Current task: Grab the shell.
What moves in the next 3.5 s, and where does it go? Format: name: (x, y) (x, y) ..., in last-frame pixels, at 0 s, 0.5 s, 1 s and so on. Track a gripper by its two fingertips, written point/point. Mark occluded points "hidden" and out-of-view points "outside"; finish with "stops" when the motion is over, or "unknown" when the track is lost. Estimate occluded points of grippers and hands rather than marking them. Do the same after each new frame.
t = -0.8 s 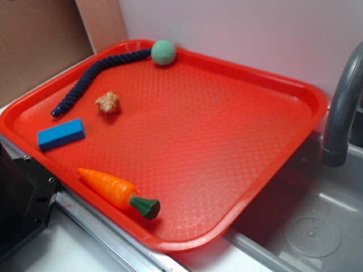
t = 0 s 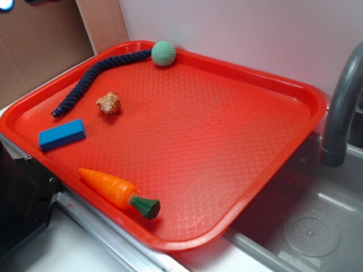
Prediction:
tan seashell: (109, 103) (109, 103) (109, 103) (111, 103) (113, 102) (114, 78) (104, 44) (85, 3)
black robot gripper: (8, 11)/(34, 4) (41, 43)/(71, 32) (74, 75)/(107, 60) (91, 97)/(124, 83) (99, 112)/(128, 102) (100, 88)/(129, 81) (92, 54)/(122, 48) (73, 12)/(107, 6)

